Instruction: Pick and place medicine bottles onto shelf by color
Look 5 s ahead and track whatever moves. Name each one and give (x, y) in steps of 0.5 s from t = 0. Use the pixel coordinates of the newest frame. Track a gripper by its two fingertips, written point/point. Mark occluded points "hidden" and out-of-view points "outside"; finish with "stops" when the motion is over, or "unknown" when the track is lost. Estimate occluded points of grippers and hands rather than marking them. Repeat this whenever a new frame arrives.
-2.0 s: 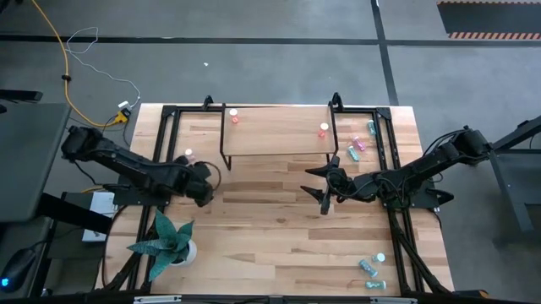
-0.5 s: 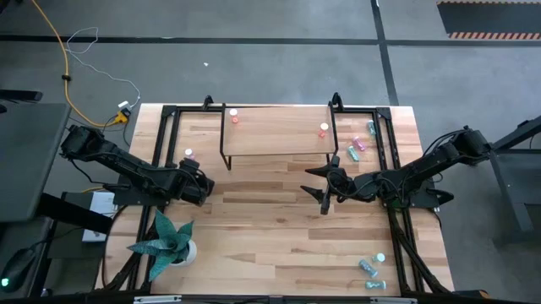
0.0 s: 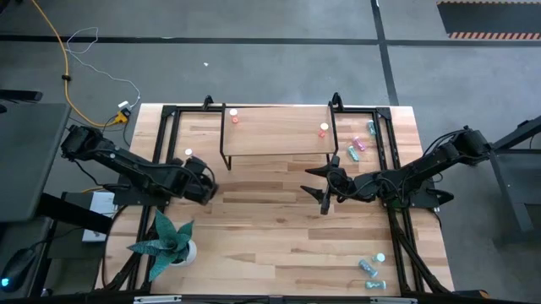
robot's left gripper: (199, 171)/(207, 177) (194, 178)/(202, 182) (196, 179)/(203, 184) (202, 177)/(209, 182) (194, 171)/(202, 176) (204, 179)/(211, 184) (217, 181)/(223, 188) (204, 186)/(203, 195) (203, 187)/(198, 195) (201, 188)/(196, 195) (200, 192)/(198, 196)

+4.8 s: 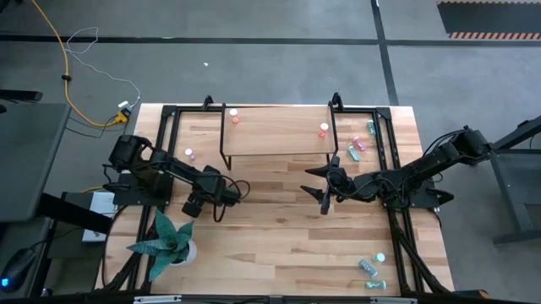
blue medicine bottle: hidden hidden hidden (238, 154) (237, 135) (237, 129) stops
robot's left gripper: (201, 189)/(197, 196) (201, 195)/(199, 200) (237, 202)/(236, 208) (244, 157)/(248, 161) (239, 128)/(244, 131) (237, 127)/(241, 129) (239, 125)/(243, 128) (239, 126)/(244, 130) (238, 126)/(245, 130) (236, 124)/(244, 130) (238, 144)/(242, 153)

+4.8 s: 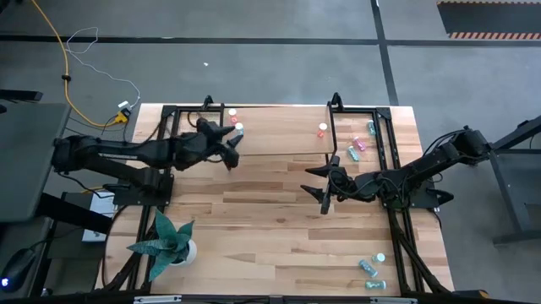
teal medicine bottle: (379, 258) (379, 258) (379, 258) hidden hidden hidden hidden hidden hidden (304, 225) (296, 187)
robot's left gripper: (236, 128)/(243, 136) (232, 167)/(234, 178) (227, 175)/(227, 187) stops
robot's right gripper: (300, 185)/(304, 171) (300, 184)/(304, 170) (300, 183)/(304, 169) (319, 225)/(325, 211) (377, 274)/(391, 267) (374, 265)/(388, 258) (374, 258)/(388, 252) (378, 257)/(384, 254) (378, 259)/(384, 256) (323, 247)/(326, 242) (302, 167)/(306, 162)

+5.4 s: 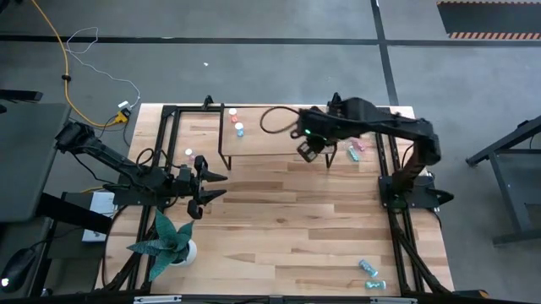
robot's right gripper: (313, 142)/(318, 137) (312, 140)/(317, 136) (318, 141)/(323, 138) (319, 141)/(324, 137) (317, 142)/(325, 136) (317, 143)/(327, 134) (322, 138)/(332, 128) (333, 154)/(342, 143) (334, 151)/(342, 141) (333, 151)/(341, 141) (344, 145)/(355, 137)

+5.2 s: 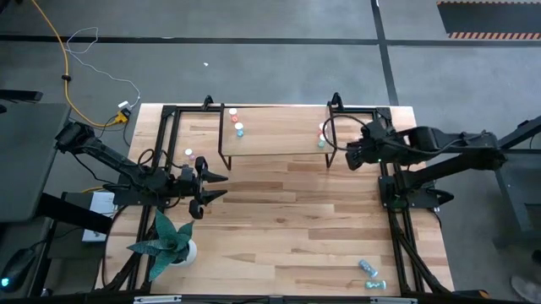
robot's right gripper: (347, 147)/(359, 141) (355, 155)/(368, 151) (360, 156)/(372, 155) (346, 150)/(358, 151) (345, 147)/(356, 149) (334, 149)/(345, 150) (349, 151)/(361, 150) (349, 156)/(361, 153) (350, 159)/(362, 157) (349, 157)/(358, 155) (352, 156)/(357, 156)

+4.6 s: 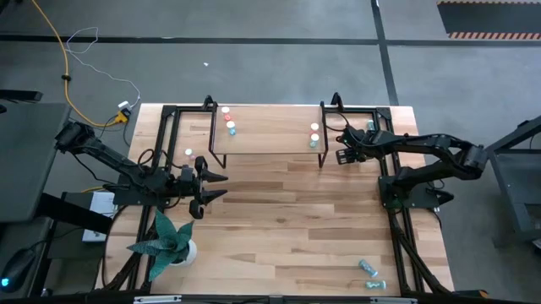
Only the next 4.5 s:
robot's right gripper: (350, 157)/(358, 155) (352, 157)/(357, 156) (352, 158)/(357, 157) (351, 159)/(358, 158) (349, 162)/(358, 161) (351, 161)/(359, 160) (353, 160)/(357, 159) (349, 156)/(353, 155) (339, 155)/(340, 153) (322, 184)/(322, 179)

